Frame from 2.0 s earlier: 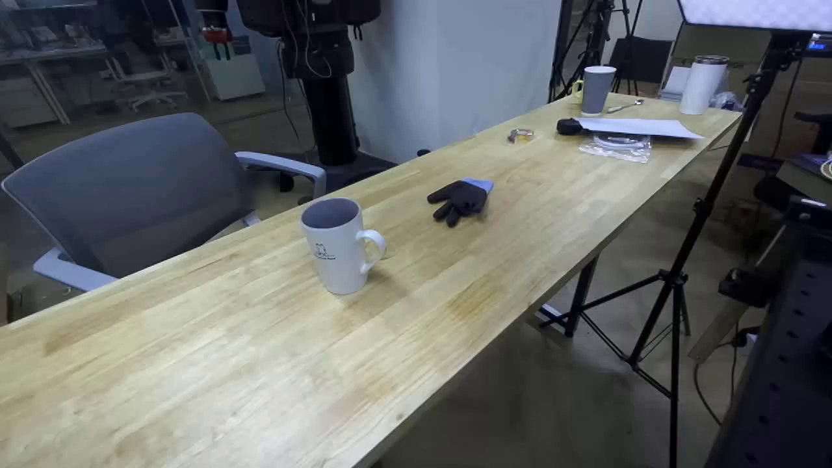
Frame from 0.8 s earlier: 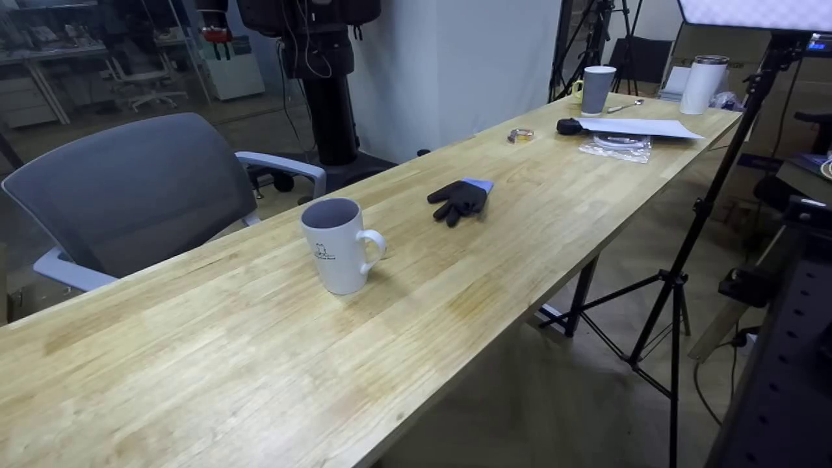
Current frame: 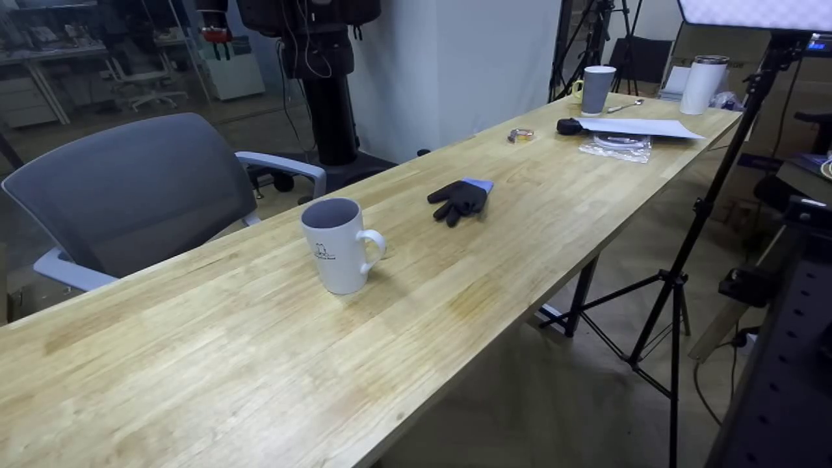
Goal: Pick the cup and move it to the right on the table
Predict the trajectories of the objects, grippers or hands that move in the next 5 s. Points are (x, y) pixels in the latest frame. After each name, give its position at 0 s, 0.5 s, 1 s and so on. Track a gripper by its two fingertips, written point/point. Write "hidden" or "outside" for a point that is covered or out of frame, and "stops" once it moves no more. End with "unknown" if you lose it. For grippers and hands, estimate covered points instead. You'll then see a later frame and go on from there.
gripper: outside outside outside outside outside outside outside outside outside (350, 33)/(290, 41) (351, 63)/(295, 75)

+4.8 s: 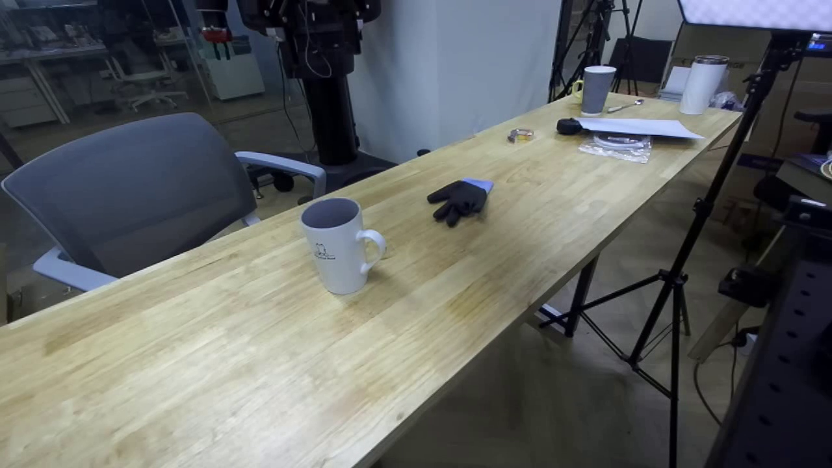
gripper: (352, 54)/(295, 65) (350, 74)/(297, 88) (350, 75)/(297, 90) (352, 83)/(300, 99) (364, 126)/(315, 146) (365, 149)/(319, 170) (367, 163)/(321, 185) (368, 180)/(323, 204) (372, 190)/(328, 216) (378, 196)/(336, 223) (379, 206)/(343, 230)

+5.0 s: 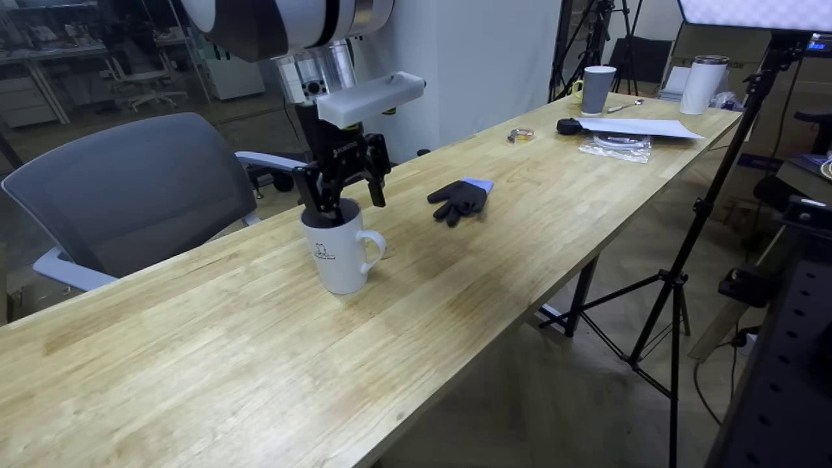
white mug with logo: (339, 246) (345, 246) (350, 246) (355, 238) (360, 229) (372, 221) (400, 212) (423, 204) (439, 205) (445, 212) (445, 216)
gripper: (379, 206)/(343, 230) (370, 219)/(355, 229) (368, 220)/(364, 223) (370, 213)/(366, 215) (362, 200)/(357, 203) (390, 194)/(386, 197) (418, 185)/(414, 187) (437, 180)/(433, 182) (454, 179)/(450, 181) (459, 187)/(455, 189) (452, 195)/(448, 197)

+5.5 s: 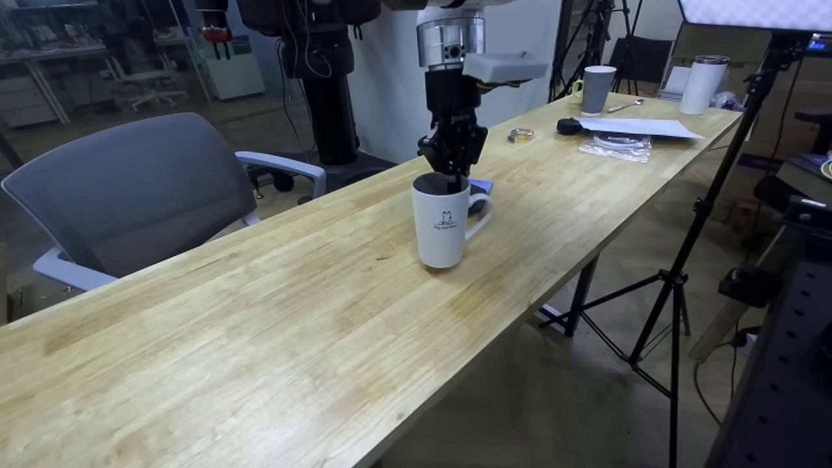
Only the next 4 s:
white mug with logo: (445, 218) (472, 217) (494, 218) (503, 218) (500, 220) (497, 221) stops
gripper: (460, 195)/(456, 197) (487, 193)/(483, 195) (510, 193)/(507, 195) (515, 191)/(513, 193) (512, 195)/(509, 197) (510, 194)/(503, 199) (508, 184)/(486, 200) (473, 124)/(441, 139) (435, 76)/(397, 87)

